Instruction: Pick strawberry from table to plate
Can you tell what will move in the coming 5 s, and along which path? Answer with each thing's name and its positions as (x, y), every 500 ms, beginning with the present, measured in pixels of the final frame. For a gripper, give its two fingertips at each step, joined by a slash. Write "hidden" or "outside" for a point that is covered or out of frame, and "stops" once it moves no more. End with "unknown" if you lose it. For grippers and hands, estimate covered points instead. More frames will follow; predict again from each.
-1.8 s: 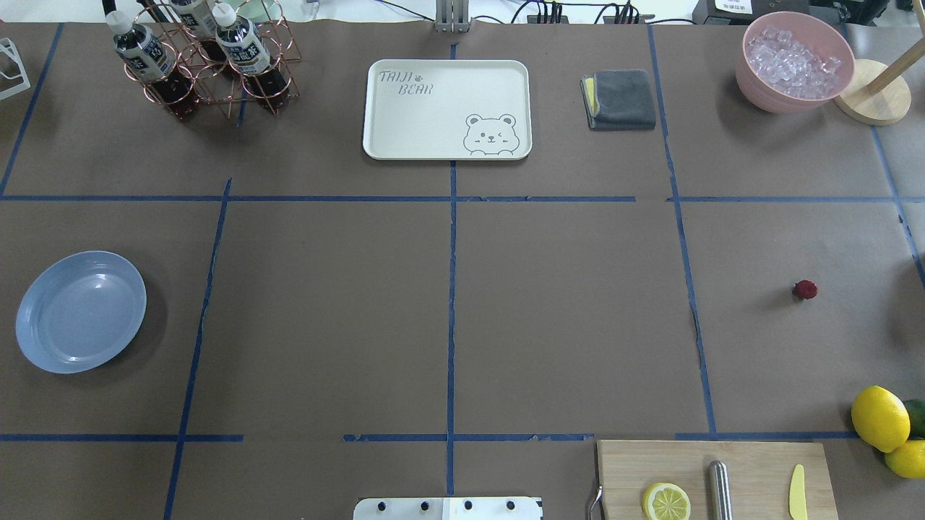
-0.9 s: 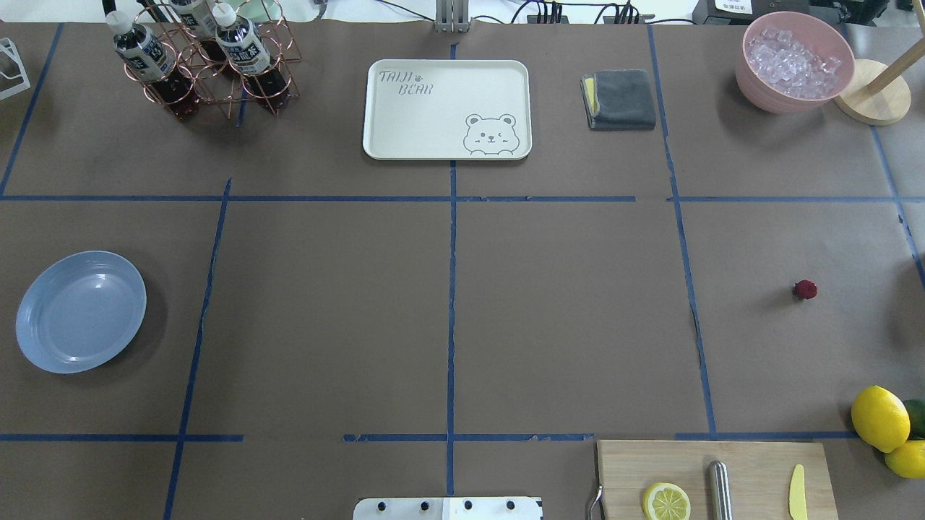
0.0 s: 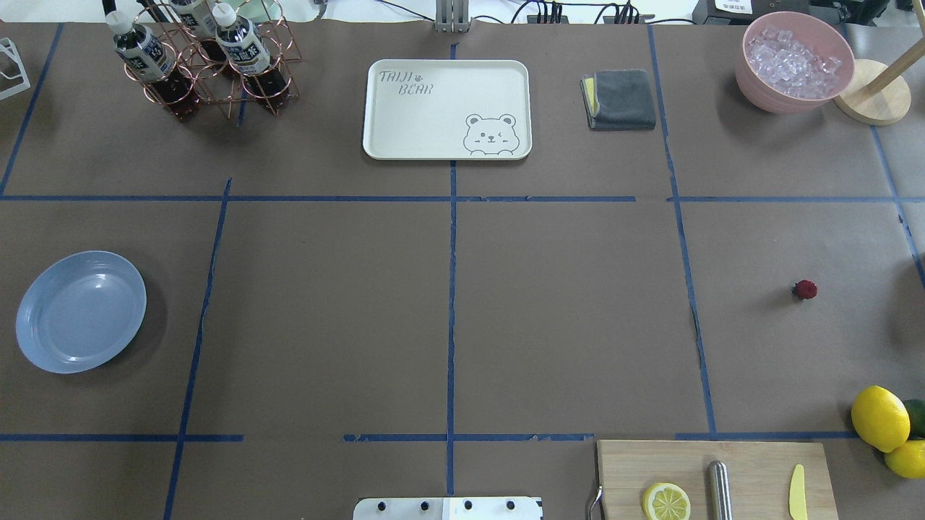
blue plate: (81, 312) (81, 312) (81, 312) (81, 312) (81, 312) (82, 312) (85, 313) (103, 322) (207, 287) (346, 285) (467, 310)
robot's left gripper: outside outside outside outside/(28, 316) (17, 303)/(51, 320) (30, 311)/(47, 318) (32, 313)/(45, 317) (57, 307)/(59, 308) (160, 272)/(162, 271) (348, 309)/(350, 308) (410, 322)/(412, 321)

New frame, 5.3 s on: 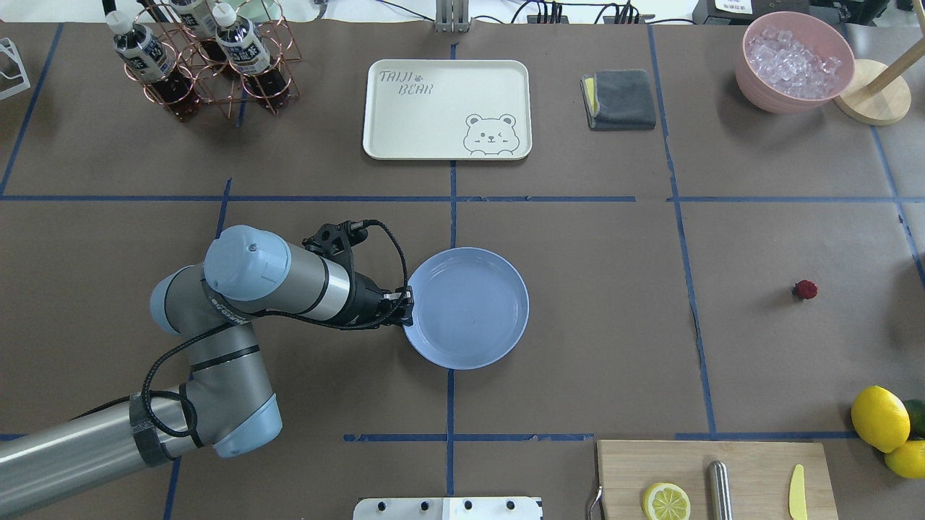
red strawberry: (805, 290) (805, 290) (805, 290) (805, 290) (805, 290) (805, 290) (805, 290) (805, 290) hidden hidden (694, 267)
robot's left gripper: (408, 321)/(410, 320) (401, 314)/(404, 314) (397, 314)/(399, 313) (393, 315)/(397, 314) (387, 313)/(404, 307) (378, 297)/(400, 288) (373, 291)/(397, 282) (371, 291)/(396, 281) stops
robot's right gripper: outside outside outside outside outside (864, 280)/(915, 276) (804, 292)/(854, 293) (780, 292)/(827, 291) (780, 291)/(815, 290) (779, 286)/(796, 286) (674, 266)/(690, 270)

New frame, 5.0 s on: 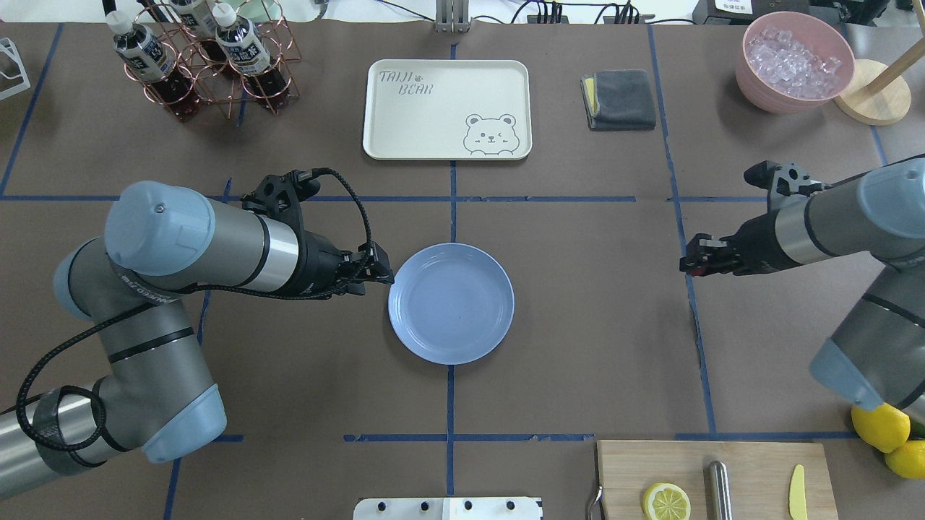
red strawberry: (694, 267) (565, 284) (470, 300) hidden hidden hidden (458, 308) stops
robot's left gripper: (365, 288)/(392, 277) (330, 280)/(357, 272) (274, 277)/(301, 271) (234, 260)/(262, 255) (232, 259)/(261, 254) (233, 259)/(261, 254) (233, 259)/(261, 254) (220, 259)/(248, 256) (128, 245)/(157, 249) outside outside
robot's right gripper: (674, 266)/(690, 270) (527, 287)/(545, 294) (456, 299)/(474, 305) (444, 306)/(462, 312) (445, 306)/(463, 312) (433, 302)/(472, 314) (420, 289)/(472, 306) (510, 275)/(566, 289) (702, 256)/(761, 254) (918, 224)/outside outside

